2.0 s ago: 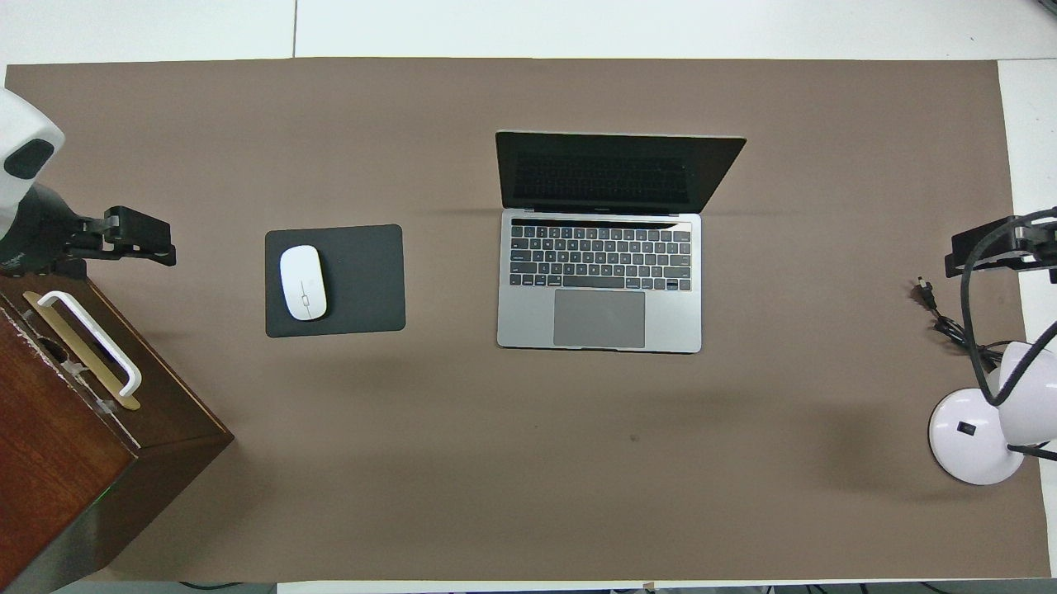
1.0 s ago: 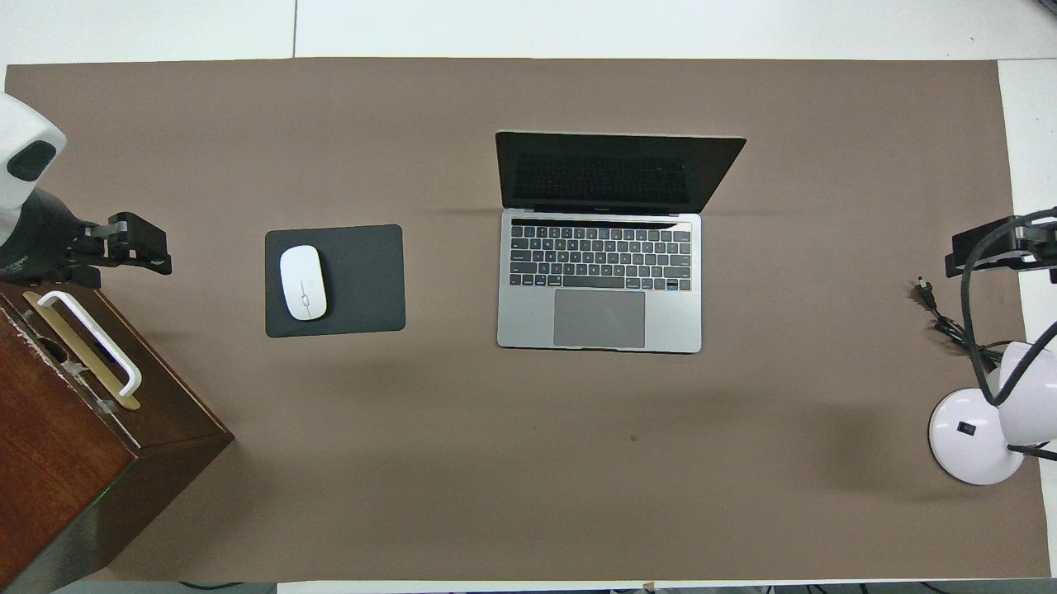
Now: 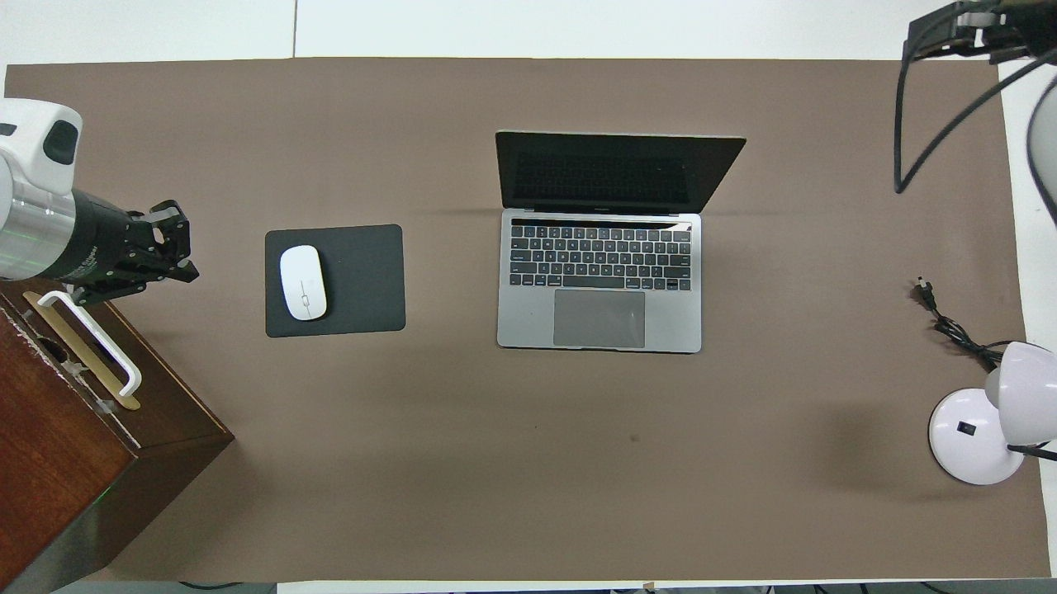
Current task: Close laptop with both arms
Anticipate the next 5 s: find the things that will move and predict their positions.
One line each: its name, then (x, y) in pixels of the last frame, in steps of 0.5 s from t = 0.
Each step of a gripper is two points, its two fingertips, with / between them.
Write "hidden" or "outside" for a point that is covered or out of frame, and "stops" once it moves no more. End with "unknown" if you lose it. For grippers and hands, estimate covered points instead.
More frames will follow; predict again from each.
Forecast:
silver laptop: (608, 241) (608, 241) (608, 241) (608, 241) (608, 241) (608, 241) (608, 241) (608, 243) (608, 247) (607, 259) (606, 272)
robot's left gripper: (187, 269)/(187, 269) (289, 275)/(288, 275) (371, 276)/(371, 277) (427, 286)/(427, 286) (481, 318)/(482, 319) (500, 310)/(500, 310) (511, 309)/(511, 309) (516, 315)/(517, 316) stops
robot's right gripper: (996, 49)/(911, 49) outside outside outside (600, 4)/(599, 4) (584, 56)/(583, 56) (580, 93)/(579, 93) (590, 117)/(589, 117) (619, 146)/(618, 146) (617, 170)/(616, 170) (626, 208)/(626, 208)

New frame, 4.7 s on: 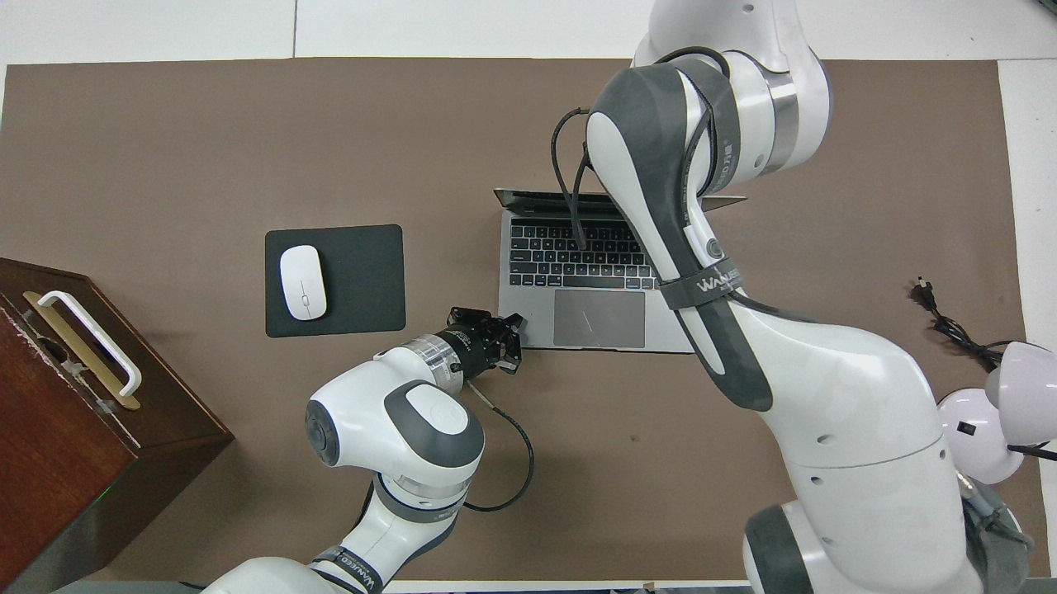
robot's right gripper: (619, 188)/(618, 188) (631, 224)/(630, 224) (639, 245)/(639, 246) (635, 248)/(634, 248) (622, 229)/(621, 229) (616, 234)/(616, 234) (605, 236)/(604, 235) (598, 237)/(598, 237) (592, 240)/(591, 240) stops

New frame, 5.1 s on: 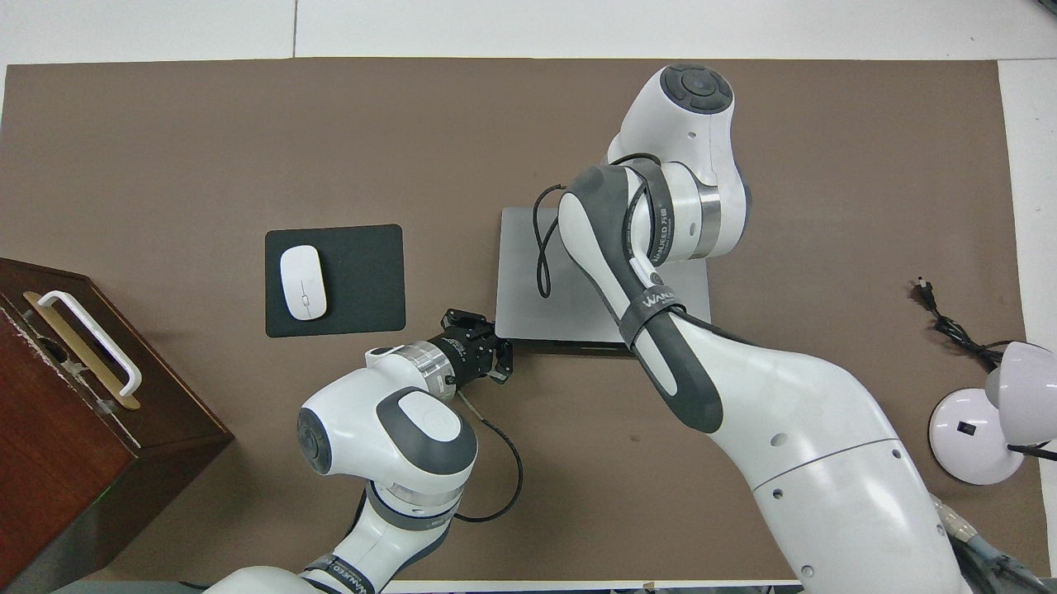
robot's left gripper: (509, 321)/(509, 322) (509, 321)/(509, 322) (509, 321)/(509, 322) (509, 321)/(509, 322) (509, 321)/(509, 322) (507, 319)/(507, 320) (496, 312)/(496, 313) (486, 300)/(486, 301) (472, 290)/(472, 291) (443, 257)/(443, 258) (415, 214)/(416, 214)
robot's right gripper: (588, 245)/(587, 245) (588, 246)/(587, 246) (588, 246)/(587, 246) (588, 246)/(587, 246) (588, 247)/(587, 247) (595, 243)/(595, 243) (628, 234)/(627, 234) (668, 225)/(667, 225) (712, 209)/(711, 209) (782, 199)/(781, 199) (876, 180)/(869, 181)

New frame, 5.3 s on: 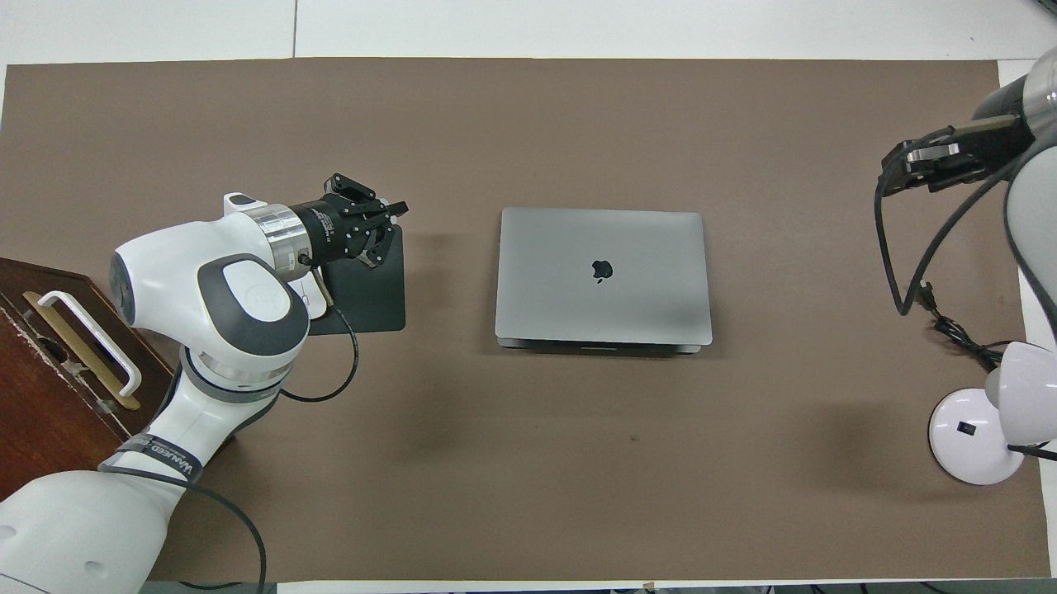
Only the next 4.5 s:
robot's left gripper: (400, 203)/(400, 204) (391, 225)/(391, 226) (348, 261)/(348, 261) (275, 292)/(275, 292) (209, 292)/(194, 302) (190, 308)/(129, 334) (174, 300)/(96, 329) (177, 285)/(99, 313) (174, 291)/(93, 318) (174, 287)/(91, 310)
robot's right gripper: (929, 180)/(885, 185) (1016, 181)/(925, 193) (1014, 182)/(922, 194) (1016, 206)/(925, 216) (1052, 215)/(955, 225) (1052, 218)/(955, 229) outside/(961, 229) outside/(960, 236) (1054, 250)/(959, 259) (1055, 260)/(961, 269)

